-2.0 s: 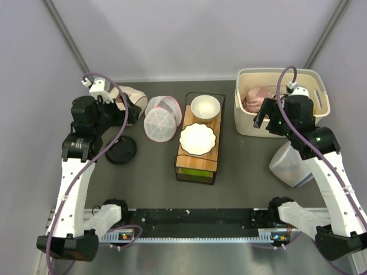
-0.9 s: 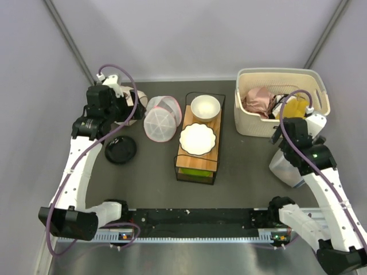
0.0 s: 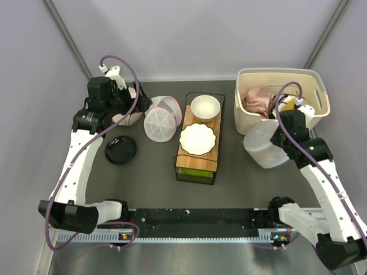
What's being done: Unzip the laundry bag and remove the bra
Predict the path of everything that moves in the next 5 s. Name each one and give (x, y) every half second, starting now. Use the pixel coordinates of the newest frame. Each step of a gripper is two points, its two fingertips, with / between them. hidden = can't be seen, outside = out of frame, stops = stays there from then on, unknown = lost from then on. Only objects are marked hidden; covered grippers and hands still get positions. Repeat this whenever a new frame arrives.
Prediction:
white mesh laundry bag with grey zipper: (267, 144) (258, 157) (256, 156) (256, 125) (240, 119) (230, 126) (227, 134) (228, 134) (233, 129) (237, 103) (237, 85)
robot's left gripper: (132, 104)/(151, 102) (133, 104)/(152, 101) (134, 104)/(153, 101) (142, 91)/(160, 91) (170, 71)/(178, 79) (198, 67)/(201, 85) (228, 88)/(232, 101) (232, 98)/(235, 109) (238, 101)/(238, 101) (234, 76)/(234, 76) (232, 60)/(232, 60)
robot's right gripper: (276, 136)/(277, 136) (284, 129)/(301, 141) (272, 155)/(274, 156) (279, 126)/(279, 126) (259, 103)/(260, 102) (244, 107)/(244, 107) (241, 114)/(241, 114) (242, 114)/(242, 114) (244, 114)/(249, 108) (260, 103)/(282, 90) (258, 84)/(271, 82)

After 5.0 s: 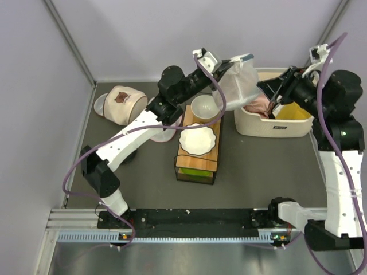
white mesh laundry bag with grey zipper: (237, 84) (243, 94) (244, 95) (244, 96) (244, 97) (244, 99) (244, 103) (233, 107) (222, 108) (212, 110) (208, 110)
robot's left gripper: (232, 62)/(232, 62) (238, 71)/(238, 71) (240, 73)/(240, 73) (240, 74)/(240, 74) (240, 75)/(240, 75) (241, 77)/(241, 77) (240, 79)/(240, 79) (232, 81)/(232, 81) (213, 74)/(213, 74) (215, 79)/(215, 79) (213, 80)/(213, 80)
robot's right gripper: (258, 83)/(268, 82) (251, 72)/(254, 72) (243, 76)/(248, 77) (244, 75)/(249, 75) (245, 77)/(249, 77) (249, 79)/(249, 79) (271, 78)/(271, 78) (263, 94)/(263, 94) (254, 103)/(266, 98) (245, 110)/(260, 93) (231, 109)/(237, 97)

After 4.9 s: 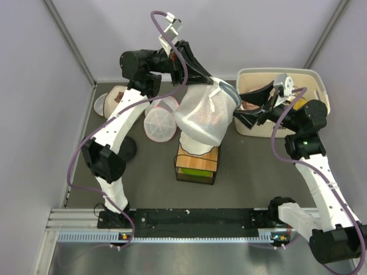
white mesh laundry bag with grey zipper: (207, 111) (214, 103) (247, 95) (234, 92) (206, 88) (181, 92) (176, 94) (182, 101) (174, 98) (164, 82) (151, 75)
orange-yellow bra: hidden hidden (245, 91) (233, 87) (204, 84) (180, 89) hidden hidden hidden hidden hidden
robot's left gripper: (213, 80)/(213, 80) (213, 74)/(213, 74) (207, 51)/(209, 61) (201, 56)/(212, 68) (159, 47)/(175, 55) (142, 52)/(159, 60) (161, 66)/(176, 78) (173, 77)/(173, 77) (161, 75)/(161, 75) (141, 58)/(141, 58) (127, 57)/(127, 57)
robot's right gripper: (231, 110)/(238, 96) (236, 99)/(236, 99) (270, 63)/(271, 63) (252, 67)/(252, 67) (214, 63)/(214, 63) (184, 69)/(184, 69) (181, 69)/(181, 69) (180, 71)/(180, 70) (192, 76)/(208, 59) (197, 138)/(200, 122) (196, 172)/(199, 161)

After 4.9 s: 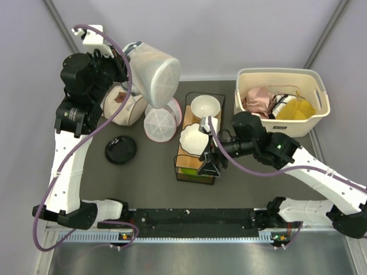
white mesh laundry bag with grey zipper: (151, 74) (152, 75) (153, 76) (153, 91) (156, 117) (168, 144) (185, 161) (186, 164) (187, 163) (189, 163) (190, 165)
wood and black wire rack: (199, 139) (200, 133) (203, 119) (206, 104) (206, 99) stops
round white bowl: (205, 108) (206, 102) (207, 89) (208, 75) (209, 69) stops
white scalloped dish: (197, 139) (199, 132) (202, 117) (204, 101) (205, 95) stops
green dish: (197, 165) (198, 158) (201, 143) (204, 127) (205, 122) stops
robot's left gripper: (127, 57)/(127, 57) (128, 58)/(128, 58) (129, 58)/(129, 58) (130, 75)/(130, 75) (139, 100)/(139, 100) (157, 129)/(157, 129) (179, 142)/(179, 142) (181, 144)/(181, 144) (181, 144)/(181, 144) (181, 135)/(189, 148) (180, 134)/(188, 147)
robot's right gripper: (197, 172)/(199, 160) (191, 169)/(194, 160) (196, 151)/(201, 143) (197, 132)/(203, 126) (191, 130)/(200, 121) (205, 144)/(218, 136) (198, 147)/(208, 142) (188, 144)/(194, 141) (188, 143)/(189, 142) (193, 143)/(194, 143) (194, 150)/(194, 150)

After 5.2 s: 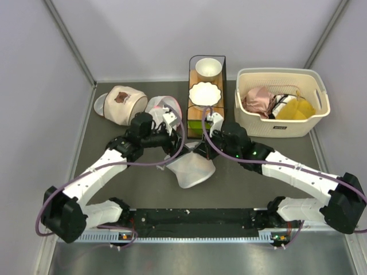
white mesh laundry bag with grey zipper: (190, 166) (192, 166) (194, 167) (194, 167) (195, 168) (197, 168) stops
orange-yellow bra: hidden hidden (194, 165) (194, 166) (195, 166) (197, 163) (197, 164) (199, 168) stops
robot's left gripper: (183, 139)/(191, 150) (191, 146)/(191, 146) (191, 144)/(191, 144) (192, 145)/(192, 145) (191, 146)/(191, 146) (191, 145)/(191, 145) (190, 136)/(195, 149) (197, 141)/(204, 154) (200, 145)/(207, 155) (202, 151)/(206, 156) (203, 149)/(203, 149)
robot's right gripper: (194, 150)/(195, 150) (195, 149)/(195, 149) (197, 150)/(201, 147) (194, 152)/(197, 150) (196, 150)/(196, 150) (209, 147)/(209, 147) (210, 149)/(210, 149) (209, 152)/(209, 152) (209, 154)/(209, 154) (210, 152)/(210, 152) (214, 147)/(214, 147)

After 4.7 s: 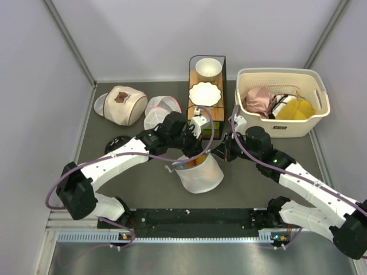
white mesh laundry bag with grey zipper: (199, 171) (199, 169) (200, 168) (200, 167) (198, 164) (195, 161) stops
orange-yellow bra: (200, 167) (201, 170) (204, 170) (204, 171) (204, 169) (203, 167) (204, 164) (202, 157) (204, 150) (231, 124) (277, 80)
robot's left gripper: (204, 153)/(204, 153) (202, 148)/(202, 148) (204, 147)/(204, 147) (202, 147)/(202, 147) (193, 133)/(193, 133) (191, 130)/(191, 130) (187, 128)/(187, 128) stops
robot's right gripper: (211, 150)/(211, 150) (214, 147)/(214, 147) (212, 147)/(212, 147) (211, 146)/(211, 146) (218, 151)/(227, 148) (204, 167)/(214, 161) (209, 165)/(209, 165) (205, 155)/(205, 155) (207, 140)/(207, 140) (224, 112)/(224, 112) (279, 62)/(279, 62)

